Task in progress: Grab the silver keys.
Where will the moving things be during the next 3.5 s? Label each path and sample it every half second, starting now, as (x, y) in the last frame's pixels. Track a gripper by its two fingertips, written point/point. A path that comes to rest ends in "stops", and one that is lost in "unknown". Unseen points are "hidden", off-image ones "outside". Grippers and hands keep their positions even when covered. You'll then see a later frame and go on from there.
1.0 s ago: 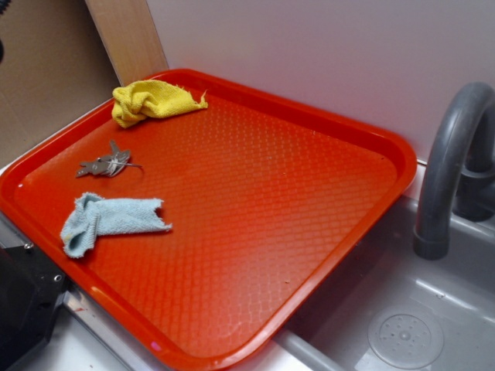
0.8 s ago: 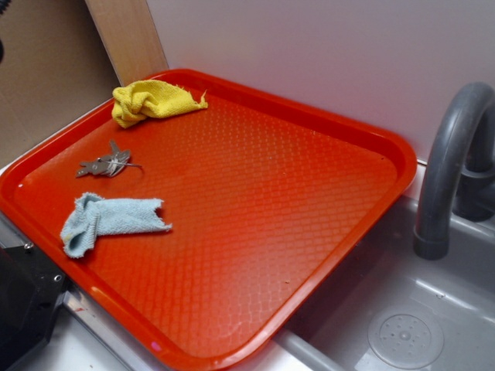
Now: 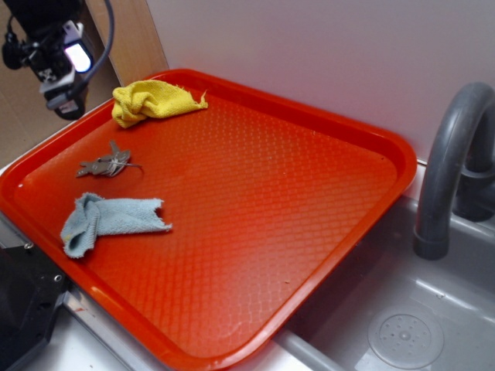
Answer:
robot's right gripper: (80, 65)/(81, 99) (66, 107)/(41, 147) (64, 139)/(37, 187) (78, 125)/(55, 169) (88, 121)/(68, 163) (114, 133)/(96, 173) (134, 155)/(121, 183) (123, 159)/(117, 172)

